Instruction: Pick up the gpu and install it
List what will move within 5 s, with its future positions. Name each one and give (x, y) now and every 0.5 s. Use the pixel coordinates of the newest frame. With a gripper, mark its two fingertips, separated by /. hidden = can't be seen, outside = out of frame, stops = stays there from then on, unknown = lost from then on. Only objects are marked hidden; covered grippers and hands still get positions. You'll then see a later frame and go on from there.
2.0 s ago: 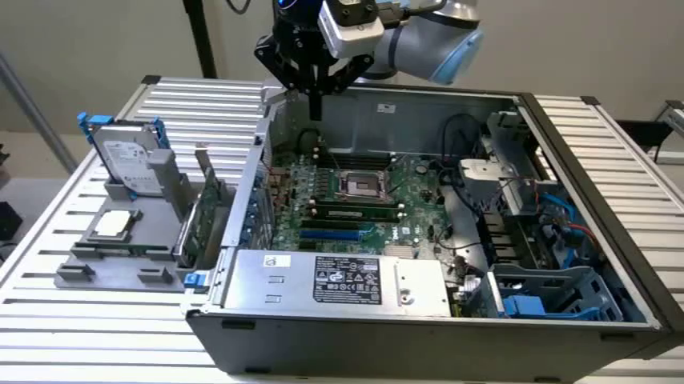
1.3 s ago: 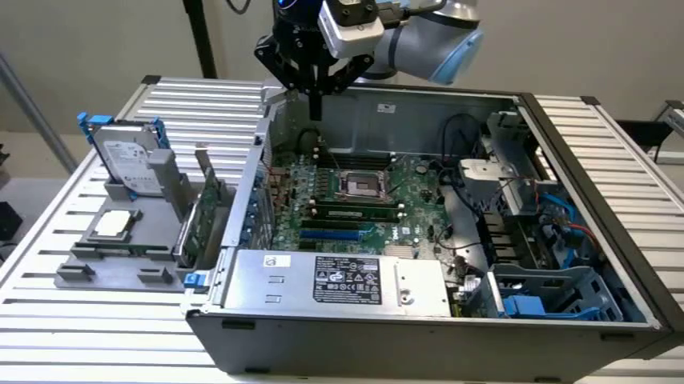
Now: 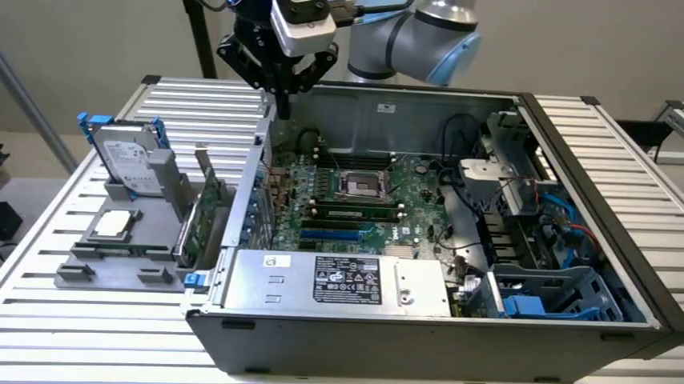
gripper: (286, 116)/(285, 116) (267, 116)/(267, 116) (249, 117)/(248, 117) (230, 118)/(229, 118) (211, 119)/(211, 119) (192, 120)/(191, 120) (174, 123)/(173, 123) (162, 131)/(162, 131) stops

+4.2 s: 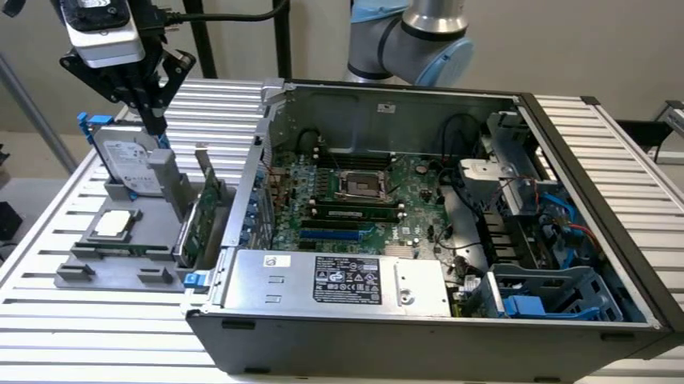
gripper: (160, 133)/(159, 133) (160, 133)/(159, 133) (160, 133)/(159, 133) (164, 133)/(155, 133) (173, 133)/(146, 132) (179, 134)/(141, 132) (181, 140)/(144, 139) (183, 147)/(146, 145) (185, 153)/(149, 151) (185, 161)/(150, 159) (186, 170)/(151, 168)

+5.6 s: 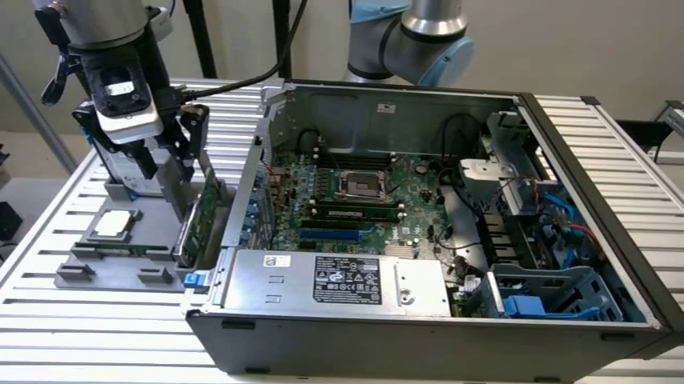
gripper: (189, 178)/(154, 177) (194, 184)/(159, 182) (197, 189)/(163, 187) (199, 194)/(166, 192) (201, 198)/(168, 197) (204, 201)/(171, 200) (206, 203)/(174, 201) (205, 206)/(174, 204) (206, 210)/(176, 207) (206, 212)/(177, 210) (209, 215)/(180, 213)

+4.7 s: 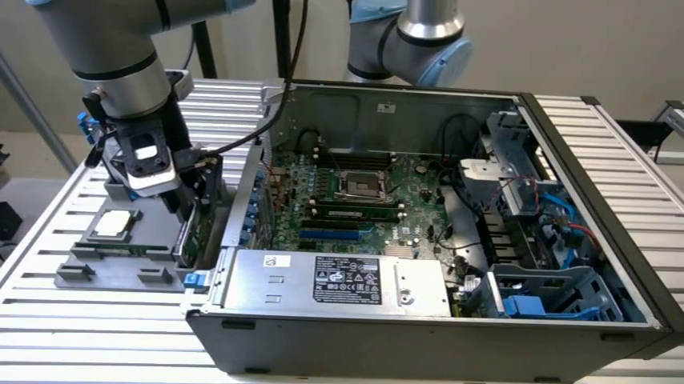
gripper: (207, 213)/(178, 211) (210, 217)/(181, 215) (211, 217)/(182, 215) (211, 215)/(182, 214) (209, 216)/(181, 215) (207, 217)/(184, 217) (204, 218)/(188, 218) stops

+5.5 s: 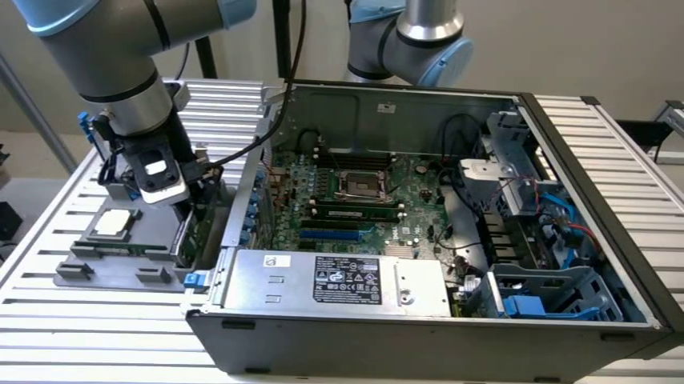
green graphics card: (198, 220) (197, 220) (197, 220) (197, 220) (197, 220) (194, 216) (189, 209) (185, 199) (181, 189) (181, 176) (181, 162)
gripper: (202, 218)/(191, 218) (201, 218)/(190, 218) (201, 218)/(190, 218) (201, 219)/(190, 218) (201, 219)/(190, 218) (199, 214)/(188, 213) (196, 204)/(184, 203) (192, 193)/(180, 192) (189, 181)/(176, 181) (187, 166)/(175, 166) (189, 152)/(175, 152)

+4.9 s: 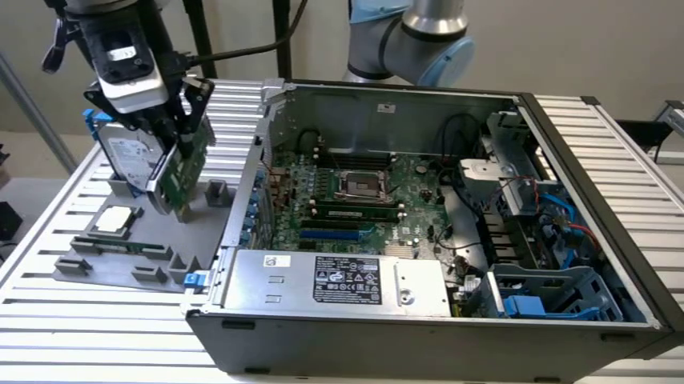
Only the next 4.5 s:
green graphics card: (181, 165) (183, 152) (187, 138) (198, 126) (211, 118) (228, 118) (246, 117) (264, 117) (284, 118) (306, 118)
gripper: (188, 155)/(175, 155) (190, 140)/(176, 140) (195, 124)/(181, 124) (206, 109)/(190, 108) (221, 100)/(205, 100) (239, 99)/(223, 99) (258, 100)/(242, 99) (277, 101)/(262, 100) (297, 101)/(281, 100) (318, 102)/(302, 101)

